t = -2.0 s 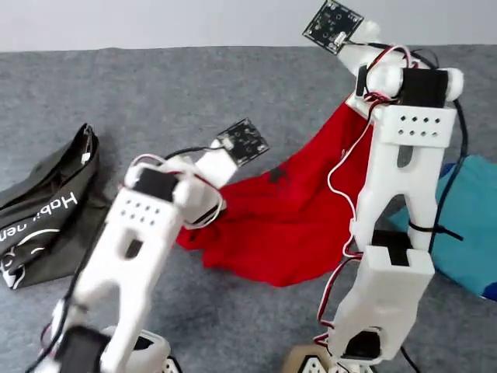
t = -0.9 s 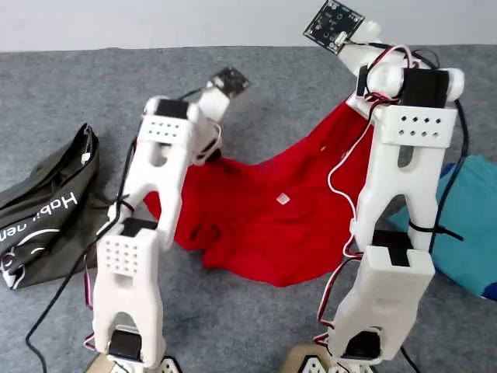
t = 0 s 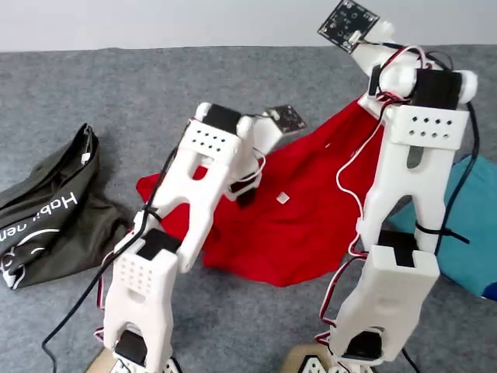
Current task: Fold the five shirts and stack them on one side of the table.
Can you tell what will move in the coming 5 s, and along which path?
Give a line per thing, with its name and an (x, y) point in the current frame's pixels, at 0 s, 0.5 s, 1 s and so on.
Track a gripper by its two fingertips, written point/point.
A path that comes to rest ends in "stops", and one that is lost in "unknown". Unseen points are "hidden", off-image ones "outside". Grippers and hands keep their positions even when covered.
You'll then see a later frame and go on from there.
red T-shirt: (273, 200) (273, 200) (273, 200) (273, 200) (273, 199) (270, 194) (268, 190) (265, 172) (262, 132) (274, 168) (290, 216)
left gripper: (244, 207)/(238, 187) (249, 223)/(251, 196) (244, 225)/(245, 196) (244, 225)/(245, 198) (244, 212)/(245, 204) (217, 175)/(216, 169) (190, 139)/(188, 133) (145, 94)/(138, 91) (72, 38)/(55, 39) (26, 60)/(9, 58) (38, 138)/(24, 124)
right gripper: (376, 113)/(381, 109) (376, 113)/(381, 109) (376, 113)/(381, 109) (376, 113)/(381, 109) (376, 113)/(381, 109) (383, 105)/(388, 100) (390, 97)/(396, 91) (416, 80)/(421, 72) (470, 48)/(475, 36) (495, 84)/(495, 69) (495, 147)/(495, 132)

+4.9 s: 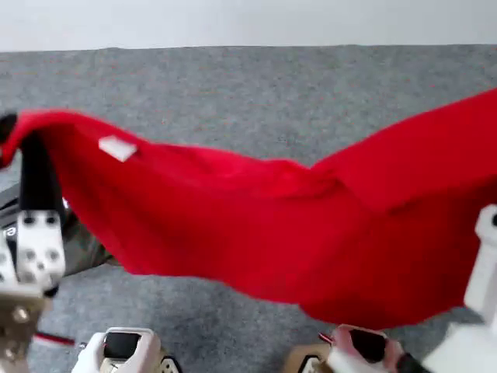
red T-shirt: (291, 216) (283, 218) (274, 198) (273, 185) (272, 157) (274, 140) (276, 159) (281, 180) (283, 195) (280, 199) (279, 200)
left gripper: (29, 132)/(14, 117) (75, 161)/(62, 155) (124, 118)/(112, 111) (162, 93)/(156, 89) (173, 63)/(168, 59) (187, 44)/(181, 40) (179, 89)/(175, 85) (166, 135)/(162, 131) (160, 155)/(157, 150) (162, 162)/(159, 157) (163, 165)/(159, 160)
right gripper: (495, 152)/(495, 137) (494, 127)/(495, 111) (419, 57)/(433, 40) (388, 64)/(397, 51) (386, 26)/(400, 16) (388, 8)/(403, 0) (379, 52)/(391, 37) (372, 112)/(379, 104) (369, 157)/(375, 150) (360, 223)/(366, 218) (362, 246)/(368, 241)

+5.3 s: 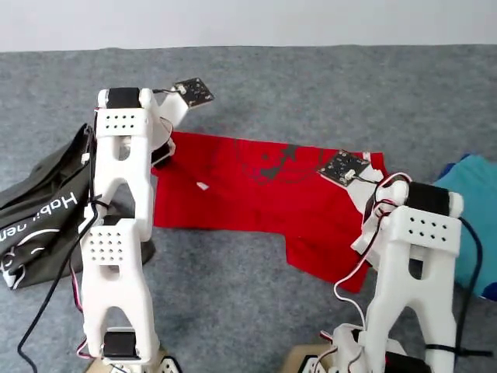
red T-shirt: (279, 200) (276, 200) (276, 200) (276, 200) (276, 200) (276, 200) (276, 200) (278, 200) (278, 199) (275, 192) (270, 185)
left gripper: (163, 166)/(159, 162) (161, 164)/(158, 145) (195, 167)/(193, 149) (269, 189)/(270, 173) (298, 247)/(308, 224) (312, 284)/(329, 257) (312, 283)/(328, 260) (321, 275)/(329, 264) (328, 266)/(332, 260) (325, 240)/(328, 235) (315, 210)/(318, 205)
right gripper: (365, 253)/(371, 248) (363, 247)/(378, 236) (385, 246)/(404, 238) (412, 257)/(435, 259) (423, 262)/(448, 263) (430, 266)/(457, 266) stops

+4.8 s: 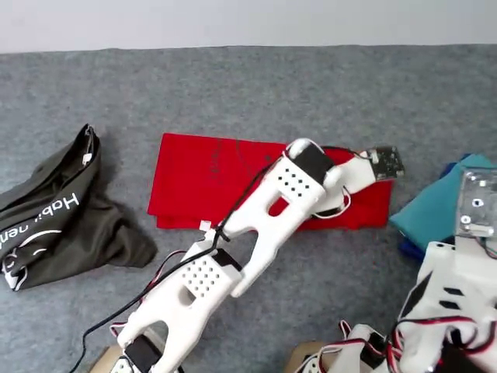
left gripper: (319, 214)/(322, 209) (308, 204)/(311, 199) (298, 195)/(300, 190) (285, 185)/(288, 178) (277, 180)/(282, 168) (277, 189)/(284, 170) (247, 172)/(241, 159) (213, 164)/(195, 154) (175, 184)/(147, 172) (181, 197)/(154, 184) (174, 192)/(167, 187)

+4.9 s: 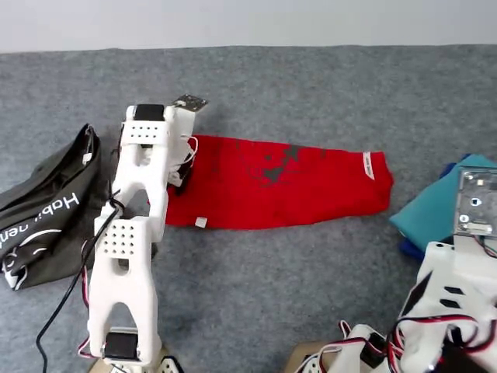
red T-shirt: (268, 183) (244, 178) (250, 178) (276, 180) (286, 179) (290, 181) (290, 190) stops
left gripper: (179, 194)/(172, 189) (152, 184)/(146, 179) (183, 171)/(177, 167) (258, 173)/(253, 169) (297, 187)/(292, 181) (307, 188)/(298, 180) (289, 175)/(273, 163) (233, 145)/(214, 136) (132, 137)/(111, 136) (77, 152)/(56, 156) (68, 155)/(47, 161)
right gripper: (434, 265)/(461, 266) (434, 265)/(461, 266) (434, 265)/(461, 266) (434, 265)/(461, 266) (429, 267)/(454, 268) (426, 269)/(449, 270) (426, 269)/(449, 270) (408, 249)/(430, 250) (359, 199)/(379, 199) (336, 169)/(357, 168) (333, 164)/(350, 163)

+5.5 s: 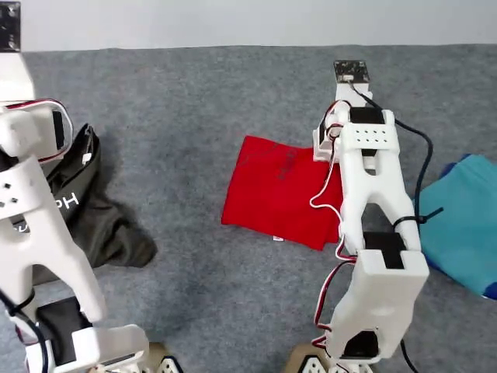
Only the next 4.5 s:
red T-shirt: (290, 191) (299, 184) stops
right gripper: (334, 165)/(343, 163) (350, 154)/(357, 154) (349, 154)/(356, 154) (349, 155)/(356, 155) (338, 165)/(344, 165) (339, 161)/(345, 161) (339, 158)/(346, 158) (295, 176)/(301, 175) (291, 175)/(298, 174) (312, 174)/(319, 174)

